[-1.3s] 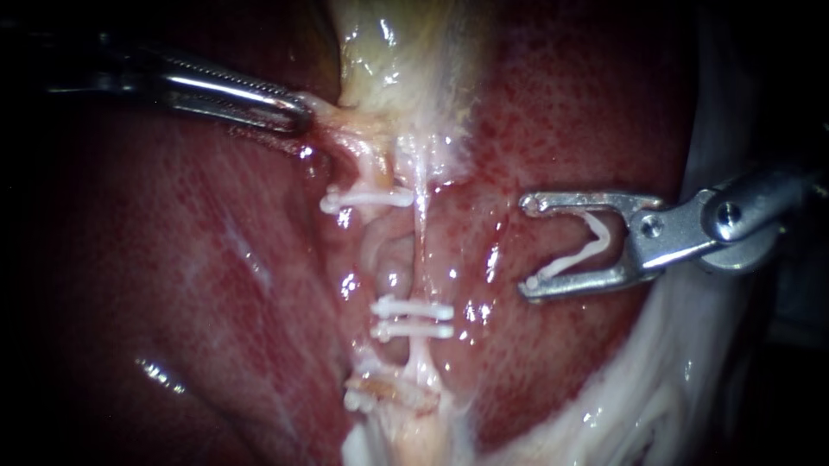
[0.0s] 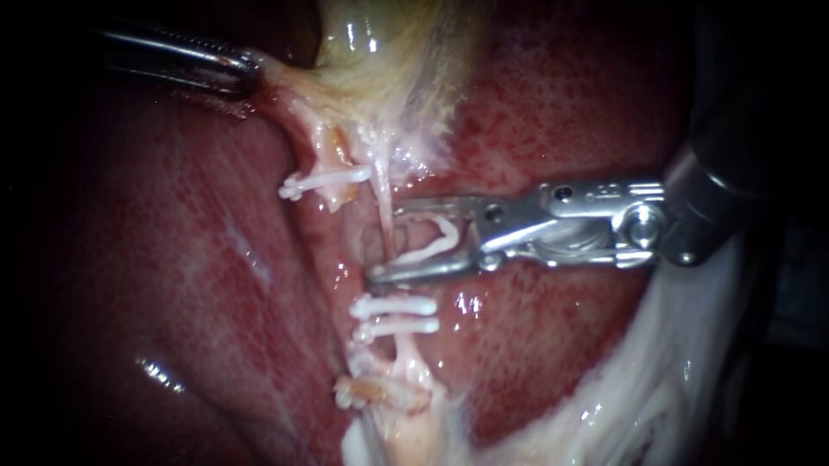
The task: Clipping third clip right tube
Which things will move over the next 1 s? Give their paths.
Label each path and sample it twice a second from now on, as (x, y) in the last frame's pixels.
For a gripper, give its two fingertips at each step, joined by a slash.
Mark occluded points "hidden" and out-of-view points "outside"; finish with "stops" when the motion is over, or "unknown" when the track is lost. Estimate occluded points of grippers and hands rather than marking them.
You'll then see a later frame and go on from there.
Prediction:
white surgical clip: (418, 242) (398, 239) (389, 229)
right gripper: (391, 207)/(367, 277) (352, 209)/(345, 275) (339, 216)/(336, 249)

